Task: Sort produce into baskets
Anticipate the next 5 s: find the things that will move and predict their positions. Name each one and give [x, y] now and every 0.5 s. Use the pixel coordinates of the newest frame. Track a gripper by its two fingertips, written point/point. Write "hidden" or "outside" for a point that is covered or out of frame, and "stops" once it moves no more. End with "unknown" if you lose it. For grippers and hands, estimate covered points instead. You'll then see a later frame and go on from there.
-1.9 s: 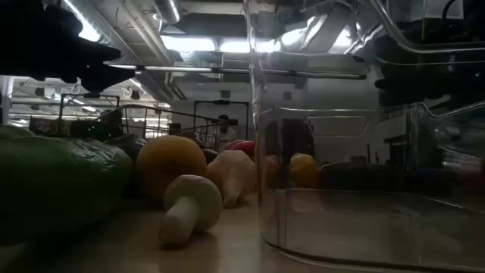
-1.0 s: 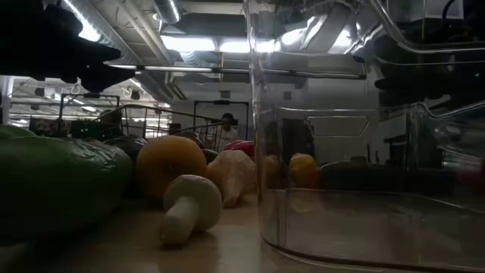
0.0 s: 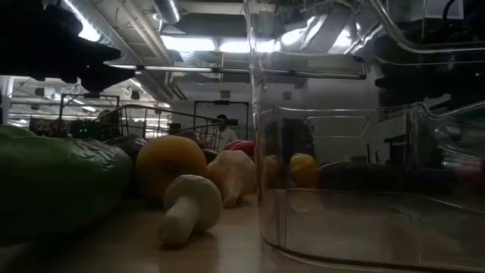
robot's right gripper: [377, 81]/[377, 81] [379, 77]/[376, 84] [382, 65]/[373, 92] [363, 36]/[365, 59] [327, 56]/[343, 64] [295, 103]/[311, 109] [289, 137]/[308, 141] [289, 139]/[308, 143] [288, 139]/[308, 143] [289, 151]/[312, 155] [287, 160]/[311, 163]

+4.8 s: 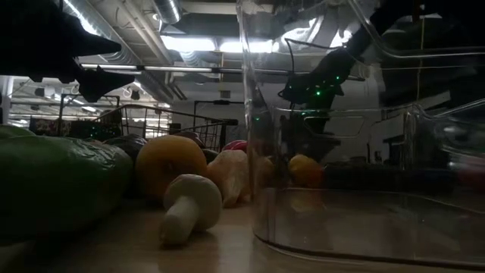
orange-red tomato: hidden hidden hidden hidden [289, 120] [239, 89] [218, 92] [208, 101] [208, 99] [206, 96] [203, 93]
robot's right gripper: [287, 160]/[311, 163] [289, 161]/[313, 162] [292, 160]/[310, 162] [301, 144]/[319, 145] [278, 106]/[295, 113] [231, 72]/[247, 85] [205, 85]/[222, 99] [203, 88]/[220, 101] [201, 82]/[219, 97] [204, 86]/[223, 99] [195, 73]/[209, 93]

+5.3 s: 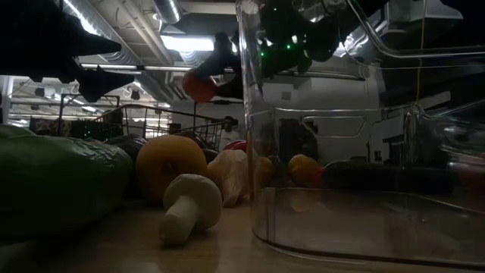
orange-red tomato: [199, 86] [202, 88] [195, 88] [197, 89] [196, 90] [196, 91] [171, 135] hidden hidden hidden hidden
robot's left gripper: [134, 77]/[120, 48] [134, 77]/[120, 48] [132, 39]/[116, 6] [130, 32]/outside [157, 56]/[168, 28] [193, 87]/[212, 67] [173, 105]/[196, 90] [173, 81]/[191, 65] [123, 96]/[137, 72] [80, 124]/[98, 108] [78, 145]/[100, 139]
robot's right gripper: [194, 69]/[210, 87] [197, 70]/[215, 92] [193, 67]/[209, 95] [193, 68]/[210, 95] [193, 68]/[210, 95] [193, 68]/[210, 95] [193, 69]/[210, 93] [220, 53]/[233, 72] [267, 40]/[275, 57] [303, 52]/[310, 63] [305, 54]/[312, 64]

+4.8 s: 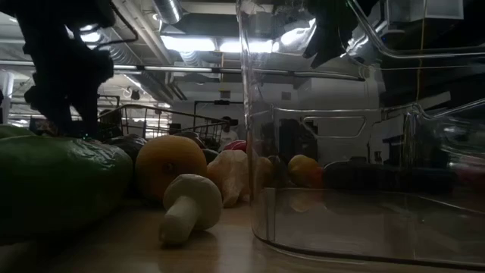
red apple: hidden hidden hidden [72, 133] [120, 73] [142, 71] [145, 87] hidden hidden hidden hidden
robot's left gripper: [74, 138]/[94, 129] [75, 155]/[96, 154] [74, 158]/[89, 160] [69, 142]/[83, 130] [115, 85]/[125, 48] [150, 82]/[163, 59] [139, 96]/[152, 80] stops
robot's right gripper: [305, 54]/[312, 64] [306, 54]/[312, 64] [314, 60]/[319, 69] [320, 64]/[324, 72] [320, 64]/[324, 72] [320, 64]/[324, 72] [329, 68]/[332, 77] [366, 91]/[368, 97] [441, 136]/[439, 132] [478, 155]/[470, 150] outside/[474, 151]

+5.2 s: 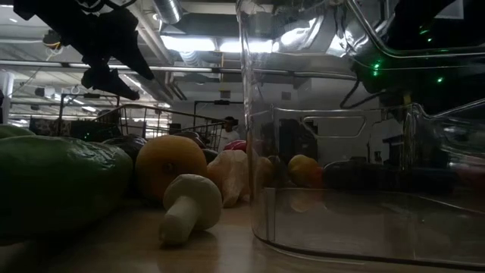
dark red round fruit: [468, 174] [468, 174] [468, 174] [449, 165] [370, 130] [266, 95] [219, 102] [199, 113] hidden hidden hidden
robot's left gripper: [138, 98]/[153, 79] [138, 98]/[153, 79] [138, 98]/[153, 79] [138, 98]/[153, 79] [138, 98]/[153, 79] [138, 98]/[153, 79] [138, 98]/[153, 79] [138, 98]/[153, 78] [138, 98]/[153, 78] [140, 96]/[153, 78] [133, 76]/[142, 44]
robot's right gripper: outside/[475, 152] outside outside [461, 160]/[453, 157] [350, 115]/[353, 117] [247, 65]/[255, 74] [203, 74]/[214, 81] [197, 92]/[208, 99] [197, 88]/[210, 95] [197, 88]/[210, 95] [217, 66]/[225, 70]

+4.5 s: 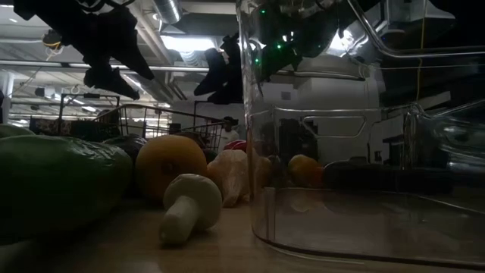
robot's left gripper: [140, 96]/[153, 78] [133, 76]/[142, 44] [82, 99]/[98, 68] [81, 139]/[97, 129] [82, 165]/[98, 167] [85, 164]/[96, 165] [91, 139]/[102, 130] [135, 75]/[144, 49] [144, 86]/[157, 72] [143, 89]/[156, 79] [143, 89]/[157, 78]
robot's right gripper: [197, 88]/[210, 95] [217, 66]/[225, 70] [266, 46]/[269, 49] [299, 67]/[299, 69] [292, 70]/[290, 76] [287, 62]/[285, 73] [288, 63]/[286, 74] [280, 54]/[279, 65] stops

